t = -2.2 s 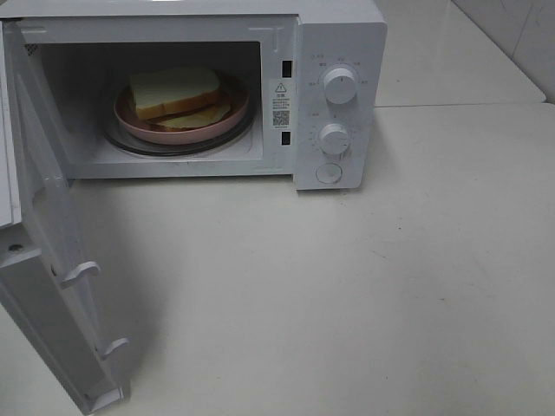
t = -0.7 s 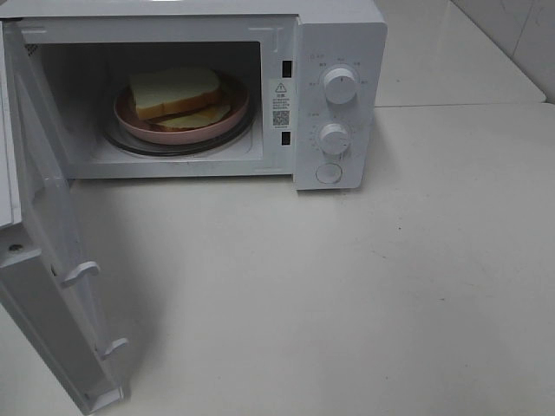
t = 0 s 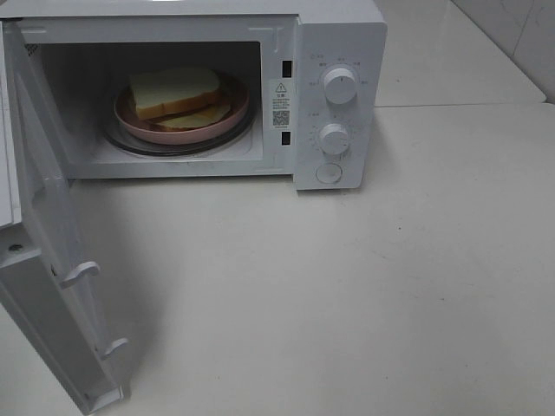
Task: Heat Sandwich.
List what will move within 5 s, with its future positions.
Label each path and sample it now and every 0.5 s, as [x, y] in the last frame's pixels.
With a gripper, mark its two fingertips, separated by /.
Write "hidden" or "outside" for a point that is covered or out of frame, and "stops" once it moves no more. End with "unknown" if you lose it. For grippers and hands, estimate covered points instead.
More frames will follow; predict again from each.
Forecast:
white microwave door: [48, 218] [48, 218] [48, 218] [48, 218] [48, 218] [48, 218] [48, 218] [63, 208] [102, 181] [128, 154] [147, 128]
left gripper: outside outside outside outside outside outside outside outside [42, 137]/[45, 146] [79, 130]/[83, 138] [142, 119]/[146, 125]

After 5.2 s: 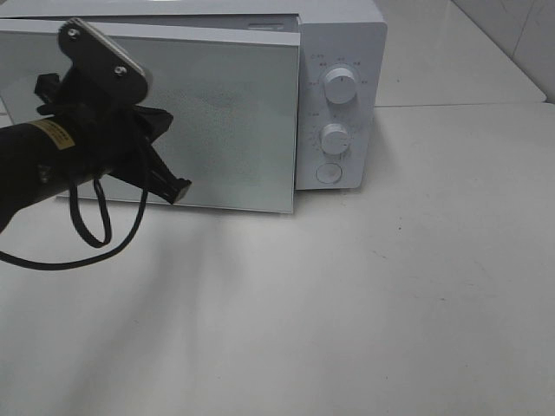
left gripper: [166, 114]/[171, 120] [206, 109]/[211, 116] [225, 106]/[227, 114] [230, 103]/[232, 110] [225, 97]/[227, 104] [225, 86]/[230, 93] [256, 125]/[261, 132] [281, 165]/[278, 178] [108, 157]/[108, 165] [3, 153]/[5, 158] outside

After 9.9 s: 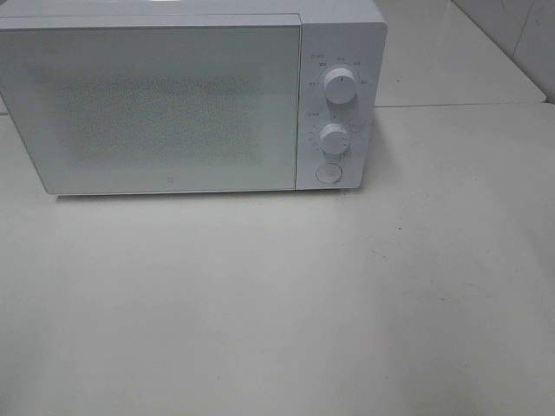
right gripper: outside outside [321, 145]/[371, 129] [316, 147]/[370, 134] [308, 151]/[369, 143] [305, 153]/[368, 147] [307, 154]/[368, 148] [303, 149]/[365, 143] [301, 141]/[362, 135] [306, 144]/[355, 138] [319, 138]/[349, 139]

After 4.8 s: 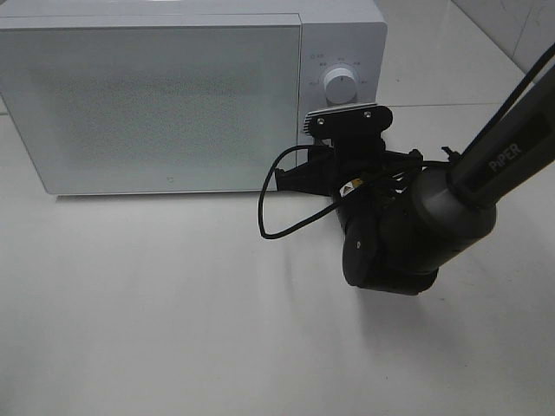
right gripper: [318, 140]/[349, 137] [319, 135]/[349, 142] [328, 127]/[340, 151] [334, 125]/[334, 153] [329, 128]/[331, 160] [323, 143]/[330, 176] [317, 156]/[334, 178] [352, 169]/[369, 176] [388, 181]/[404, 174] [424, 194]/[439, 172] [499, 183]/[492, 153]

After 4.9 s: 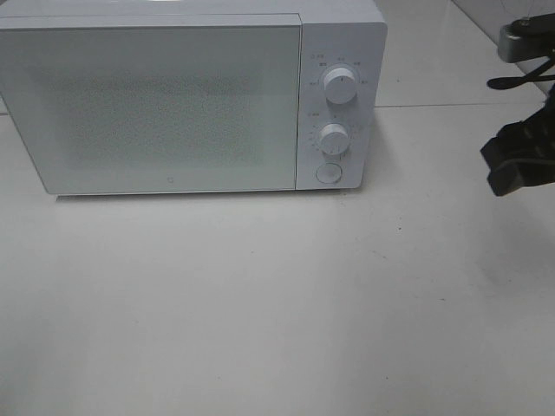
right gripper: [491, 183]/[484, 153] [530, 185]/[524, 151] outside outside outside outside outside outside outside outside outside

